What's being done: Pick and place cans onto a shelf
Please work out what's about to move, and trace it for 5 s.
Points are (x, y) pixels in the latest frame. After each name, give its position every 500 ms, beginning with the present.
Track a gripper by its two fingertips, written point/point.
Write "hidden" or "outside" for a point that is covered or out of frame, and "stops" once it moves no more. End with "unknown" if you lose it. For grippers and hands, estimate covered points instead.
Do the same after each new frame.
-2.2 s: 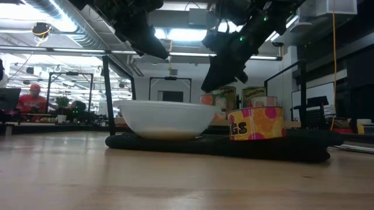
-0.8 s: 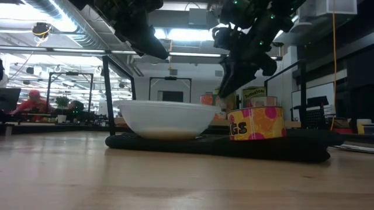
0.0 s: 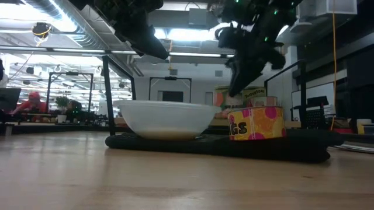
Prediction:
robot's left gripper: (166, 57)/(164, 54) (166, 57)/(165, 54) (166, 57)/(164, 54) (166, 57)/(164, 54) (166, 57)/(165, 54) (165, 23)/(164, 17) outside outside outside outside outside
robot's right gripper: (230, 96)/(229, 96) (231, 88)/(231, 88) (230, 97)/(230, 97) (230, 99)/(230, 99) (231, 99)/(229, 99) (225, 80)/(223, 81) stops

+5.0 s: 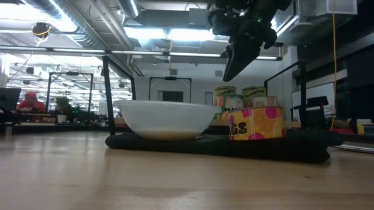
peaches can: hidden hidden hidden hidden hidden hidden hidden hidden (76, 21) (95, 36) (125, 62)
robot's left gripper: outside outside outside outside outside outside outside outside outside (129, 3)/(129, 3) (165, 37)/(165, 37)
robot's right gripper: (227, 80)/(225, 81) (227, 80)/(225, 81) (227, 80)/(225, 81) (227, 80)/(225, 81) (227, 80)/(225, 81) (227, 80)/(225, 81) (228, 80)/(225, 81) (230, 81)/(228, 82) (229, 59)/(226, 60) (245, 28)/(243, 32) (255, 7)/(252, 12)

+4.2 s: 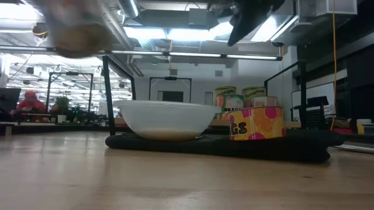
peaches can: (76, 21) (107, 46) (138, 72) (148, 94) (149, 95) (149, 97) (151, 99) stops
robot's left gripper: outside (156, 16)/(156, 16) (160, 51)/(160, 51) (144, 78)/(144, 78) (144, 83)/(144, 83) (146, 83)/(146, 83) (148, 83)/(148, 83) (151, 83)/(151, 82) (154, 63)/(154, 63) (155, 42)/(154, 41) (158, 36)/(157, 34)
robot's right gripper: (231, 44)/(229, 46) (250, 15)/(248, 20) (254, 5)/(251, 11) (253, 6)/(250, 12) (253, 6)/(250, 12) (253, 6)/(250, 12) (253, 6)/(250, 12) (253, 6)/(250, 12) outside/(271, 3) outside outside

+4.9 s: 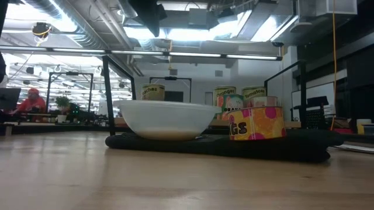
green pears can: hidden hidden hidden hidden hidden hidden hidden (341, 25) (301, 44) (250, 68) (200, 91)
robot's left gripper: (157, 36)/(156, 35) (160, 35)/(158, 34) (162, 35)/(161, 33) (162, 35)/(161, 33) (162, 35)/(161, 33) (161, 32)/(160, 30) (132, 0)/outside (96, 42)/(93, 40) (89, 39)/(85, 36) (87, 34)/(83, 31) (88, 34)/(84, 31)
robot's right gripper: outside outside outside outside outside outside outside outside outside (205, 38)/(205, 38) (196, 80)/(196, 80)

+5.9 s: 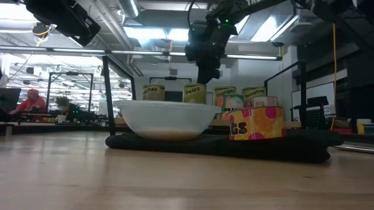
short yellow and pink figs can: (257, 124) (257, 124) (257, 124) (257, 124) (257, 124) (257, 124) (257, 124) (257, 124) (258, 125) (258, 122) (224, 89)
robot's right gripper: (198, 87)/(198, 88) (197, 87)/(197, 88) (193, 85)/(194, 86) (200, 48)/(200, 52) (239, 49)/(237, 53) (236, 53)/(235, 61) (257, 98)/(257, 102) (249, 106)/(248, 109) (253, 117)/(253, 119) (258, 117)/(258, 117) (256, 51)/(256, 51)

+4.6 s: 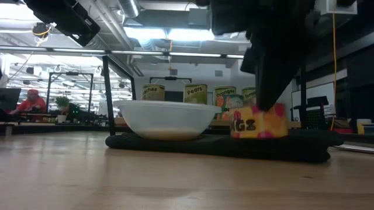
short yellow and pink figs can: (258, 121) (216, 81) (190, 65) (192, 84) (193, 103) hidden hidden hidden hidden hidden hidden
robot's left gripper: (88, 33)/(84, 29) (88, 32)/(84, 29) (88, 32)/(85, 29) (88, 32)/(85, 29) (88, 32)/(85, 29) (88, 32)/(85, 29) (89, 32)/(85, 29) (93, 25)/(89, 21) outside outside outside
robot's right gripper: (263, 111)/(263, 111) (242, 39)/(241, 40) (200, 61)/(199, 61) (199, 74)/(198, 74) (202, 98)/(202, 97) (204, 103)/(202, 103) (203, 103)/(200, 102) (197, 81)/(194, 81) (200, 56)/(197, 57) (231, 74)/(227, 75) (235, 78)/(231, 79)

